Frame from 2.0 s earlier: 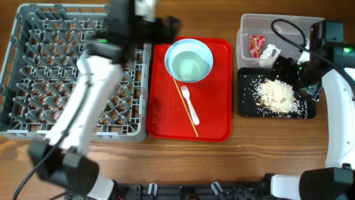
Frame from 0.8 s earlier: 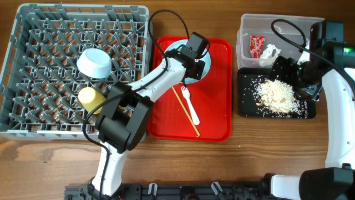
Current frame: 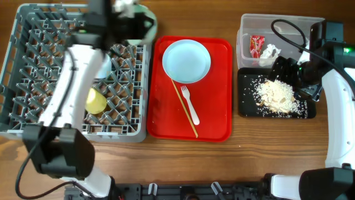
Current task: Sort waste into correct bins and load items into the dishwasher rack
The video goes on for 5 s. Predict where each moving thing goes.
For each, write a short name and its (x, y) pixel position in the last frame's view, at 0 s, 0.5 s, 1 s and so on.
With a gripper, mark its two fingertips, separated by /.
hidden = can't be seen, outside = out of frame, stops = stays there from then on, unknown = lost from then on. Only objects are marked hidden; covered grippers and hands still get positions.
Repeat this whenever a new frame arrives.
pale green bowl: (141, 24) (126, 28) (116, 39) (110, 39) stops
wooden chopstick: (184, 107) (184, 107) (184, 107) (184, 107) (184, 107) (184, 107) (183, 107) (179, 108) (167, 104) (149, 89) (130, 74)
robot's left gripper: (154, 22)/(154, 22) (128, 23)/(128, 23) (107, 32)/(110, 21) (72, 27)/(79, 12) (144, 59)/(168, 52) (165, 97)/(191, 89) (162, 110)/(186, 101) (170, 108)/(176, 106) (174, 106)/(174, 105) (164, 74)/(164, 74) (131, 62)/(131, 62)

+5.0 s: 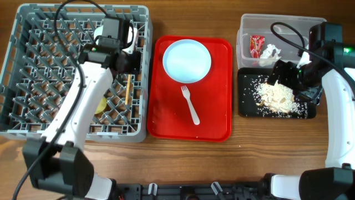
wooden chopstick: (130, 74) (138, 70) hidden (141, 69) stops
white plastic fork: (190, 105) (190, 105) (190, 105) (190, 105) (190, 105) (190, 106) (187, 108) (173, 102) (151, 90) (129, 77) (109, 84)
robot's left gripper: (131, 62)/(131, 62) (130, 63)/(138, 63) (142, 65)/(154, 66) (178, 87)/(195, 85) (177, 91)/(193, 90) (183, 92)/(189, 92) (183, 93)/(188, 93) (182, 92)/(187, 92) (167, 73)/(170, 73) (122, 56)/(124, 56) (129, 63)/(132, 63)

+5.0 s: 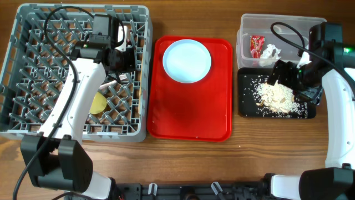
light blue plate: (187, 61) (187, 61) (187, 61) (187, 61) (188, 63) (181, 65) (178, 62) (171, 54) (152, 48) (140, 47) (138, 55)
robot's left gripper: (129, 63)/(132, 63) (127, 63)/(140, 63) (181, 55)/(199, 63) (191, 72)/(204, 82) (198, 81)/(205, 87) (196, 80)/(196, 80) (197, 77)/(197, 77) (200, 56)/(200, 56) (169, 36)/(169, 36) (145, 33)/(145, 33) (145, 40)/(145, 40)

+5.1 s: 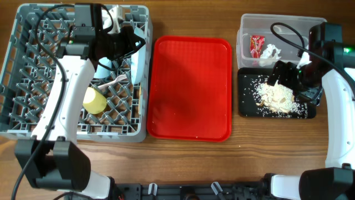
light blue plate: (138, 57) (139, 64) stops
robot's left gripper: (144, 42)/(144, 42) (124, 47)/(140, 41) (94, 88)/(122, 79) (95, 103)/(124, 99) (94, 118)/(125, 118) (95, 121)/(126, 120) stops
robot's right gripper: (269, 83)/(298, 97) (269, 80)/(297, 93) (238, 51)/(266, 55) (246, 81)/(276, 83) (263, 111)/(296, 113) (264, 113)/(298, 115) (260, 96)/(295, 93) (242, 105)/(274, 96) (242, 106)/(273, 99) stops

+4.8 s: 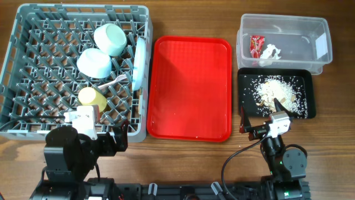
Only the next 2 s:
robot's left gripper: (95, 121)/(126, 121) (93, 110)/(124, 111) (95, 101)/(126, 104) (99, 105)/(128, 108) (99, 105)/(128, 108)

